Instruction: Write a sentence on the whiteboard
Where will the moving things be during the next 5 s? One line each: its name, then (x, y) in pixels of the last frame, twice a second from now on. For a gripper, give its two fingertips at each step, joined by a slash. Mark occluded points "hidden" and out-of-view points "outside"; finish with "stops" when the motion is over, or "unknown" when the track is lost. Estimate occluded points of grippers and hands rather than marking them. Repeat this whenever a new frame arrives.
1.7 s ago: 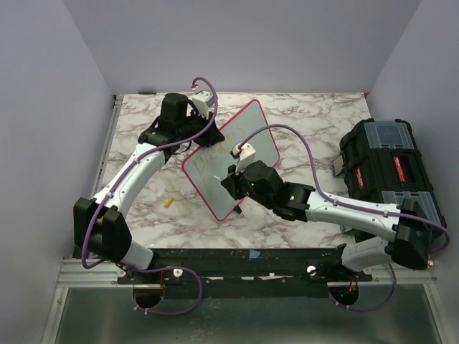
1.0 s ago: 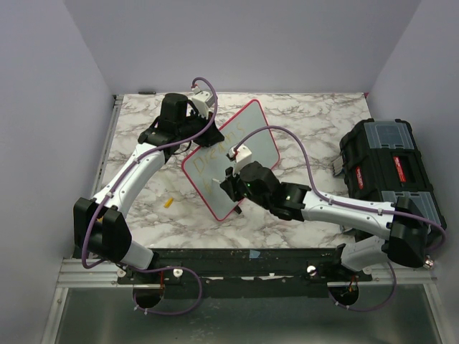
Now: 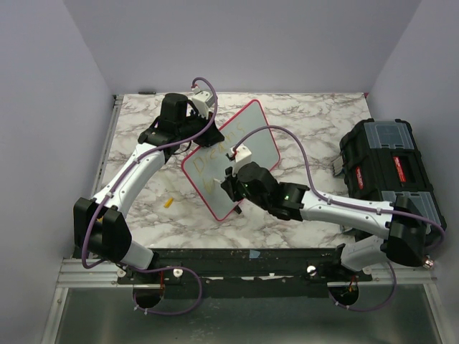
white marker: (224, 184) (225, 186) (226, 187) (226, 183) (225, 174) (224, 175) (229, 182) (232, 184) (229, 175) stops
robot's right gripper: (223, 183)/(225, 182) (222, 180)/(224, 179) (226, 186)/(228, 185) (230, 186)/(231, 185) (224, 174)/(226, 173) (223, 173)/(225, 172) (229, 184)/(231, 183) (231, 184)/(233, 183) (228, 174)/(229, 174) stops

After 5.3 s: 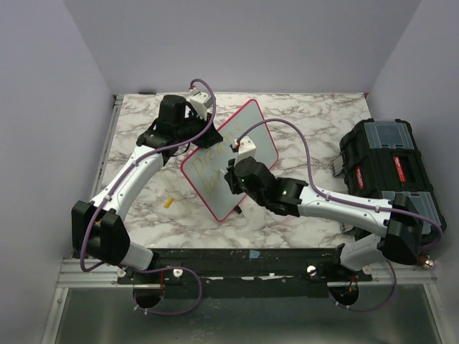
white marker: (228, 175) (227, 178) (227, 182) (234, 179) (243, 173) (251, 162) (246, 160) (242, 158) (240, 158) (239, 163) (242, 170)
robot's right gripper: (226, 176)/(228, 175) (224, 179)/(226, 179) (225, 181)/(227, 180) (229, 182)/(231, 181) (243, 172)/(244, 171) (249, 161)/(251, 161) (245, 158)/(247, 158) (239, 156)/(241, 156) (237, 158)/(239, 157) (236, 162)/(238, 162) (240, 170)/(242, 169)

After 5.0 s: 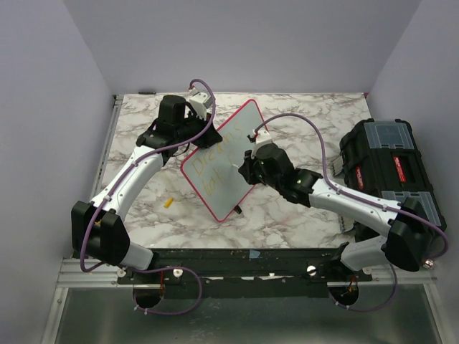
white marker: (242, 170) (245, 178) (240, 176) (239, 170) (239, 166) (242, 159) (245, 156) (244, 156) (242, 156) (244, 160) (245, 163)
robot's right gripper: (240, 170)/(242, 169) (242, 177)/(244, 176) (239, 175)/(240, 175) (237, 168)/(239, 167) (238, 163)/(240, 163) (240, 160)/(242, 159) (244, 155)/(246, 154) (242, 154)/(244, 153) (241, 154)/(243, 154) (242, 161)/(244, 161) (245, 166)/(246, 166)

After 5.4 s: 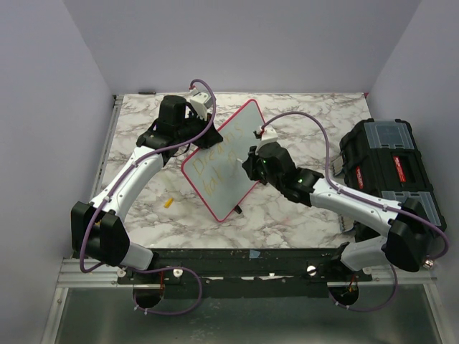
white marker: (246, 165) (247, 159) (247, 158) (246, 159) (247, 161) (247, 160) (246, 157) (245, 156) (253, 154) stops
robot's right gripper: (244, 164)/(246, 163) (245, 158)/(247, 158) (245, 157)/(247, 156) (244, 157)/(246, 157) (246, 161)/(248, 161) (247, 158)/(249, 158) (243, 154)/(244, 153) (243, 155)/(245, 154) (253, 153)/(255, 153) (256, 154)/(258, 153) (253, 152)/(255, 152)

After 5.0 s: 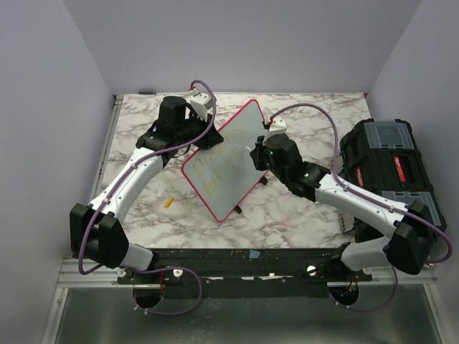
white marker: (254, 153) (251, 151) (250, 155) (250, 155) (250, 150) (250, 149) (252, 155) (254, 162) (256, 165) (261, 159) (256, 154)
robot's right gripper: (253, 152)/(255, 151) (249, 149)/(251, 149) (247, 154)/(248, 153) (249, 155)/(250, 155) (248, 150)/(250, 149) (248, 148)/(249, 148) (250, 157)/(252, 157) (254, 167)/(256, 167) (249, 163)/(251, 162) (260, 157)/(262, 156) (254, 151)/(256, 151)

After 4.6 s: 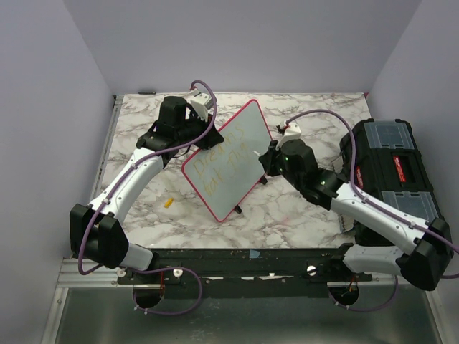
white marker: (263, 158) (255, 150) (253, 145) (255, 150) (255, 148) (253, 143) (255, 143) (256, 147) (262, 147) (264, 142) (258, 140)
robot's right gripper: (261, 157)/(263, 157) (252, 146)/(254, 145) (251, 142)/(253, 142) (252, 148)/(254, 148) (253, 151)/(255, 151) (250, 143)/(252, 142) (252, 142)/(254, 142) (253, 148)/(255, 148) (261, 148)/(263, 148) (262, 142)/(264, 142) (257, 139)/(259, 139)

